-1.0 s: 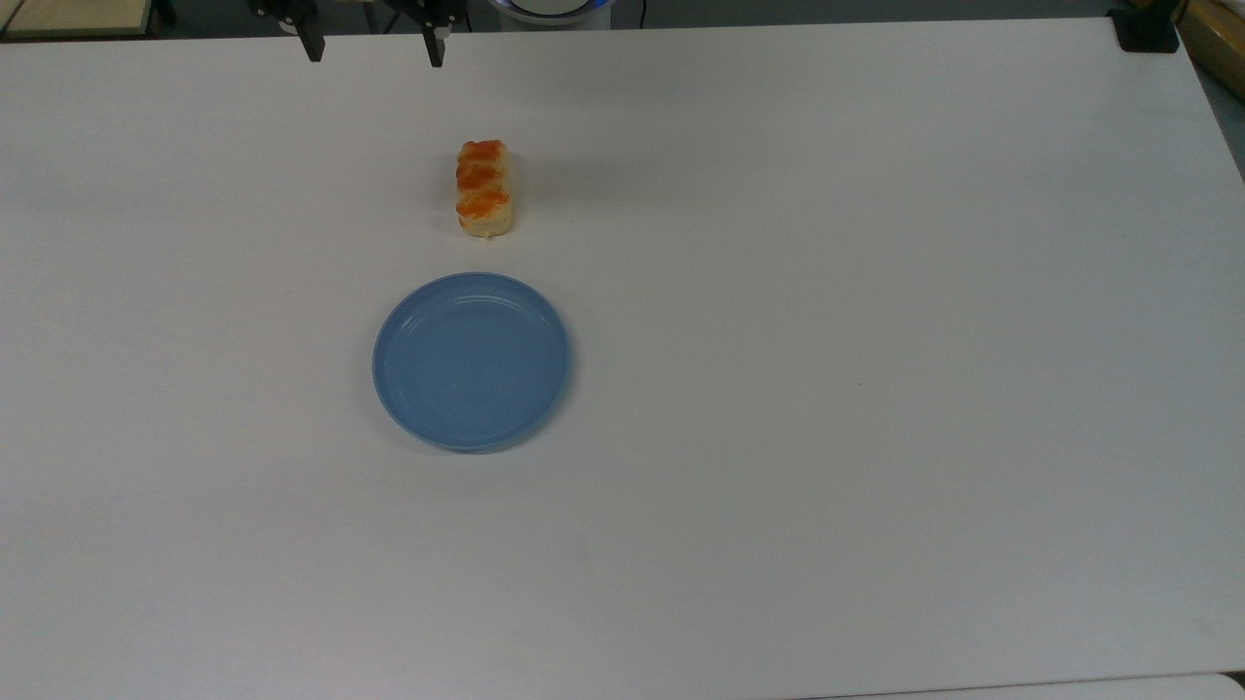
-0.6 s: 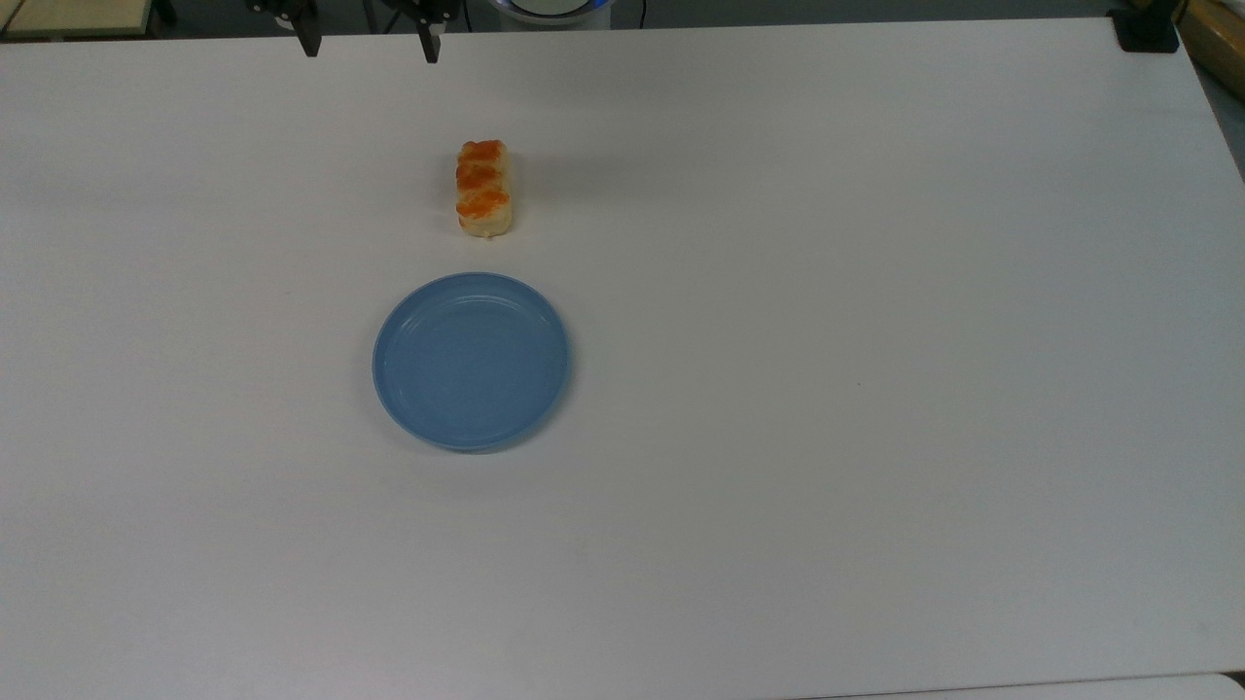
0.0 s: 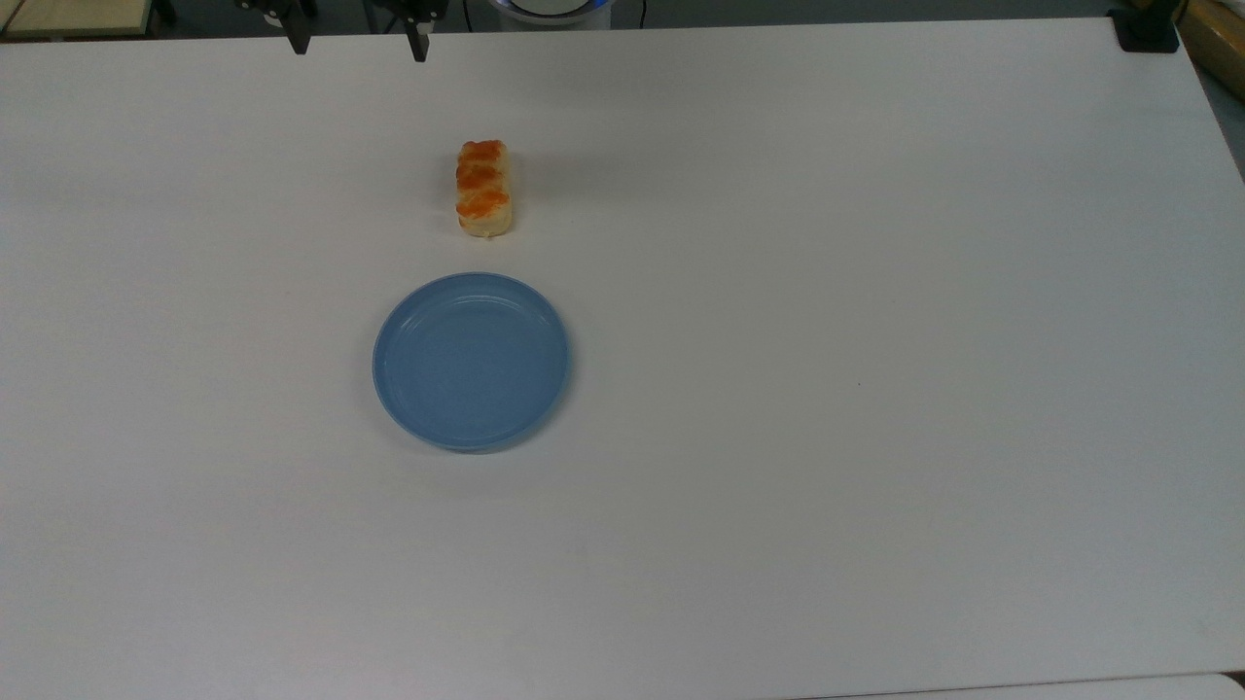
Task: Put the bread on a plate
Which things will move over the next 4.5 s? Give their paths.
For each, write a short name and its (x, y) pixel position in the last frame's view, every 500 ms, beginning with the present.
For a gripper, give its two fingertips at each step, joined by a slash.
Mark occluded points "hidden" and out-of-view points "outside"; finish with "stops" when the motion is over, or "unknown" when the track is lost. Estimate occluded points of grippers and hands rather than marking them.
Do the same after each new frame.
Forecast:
toasted bread roll: (484, 189) (484, 189) (484, 189) (484, 189) (484, 189) (483, 189) (454, 199) (433, 288) (443, 342) (444, 346)
gripper: (313, 62)/(414, 60) (326, 82)/(419, 77) (388, 100)/(475, 91) (434, 144)/(514, 133) (454, 176)/(529, 165) (479, 204)/(529, 197) (467, 208)/(493, 206) (442, 292)/(472, 293) (440, 339)/(503, 349) (386, 282)/(475, 299)

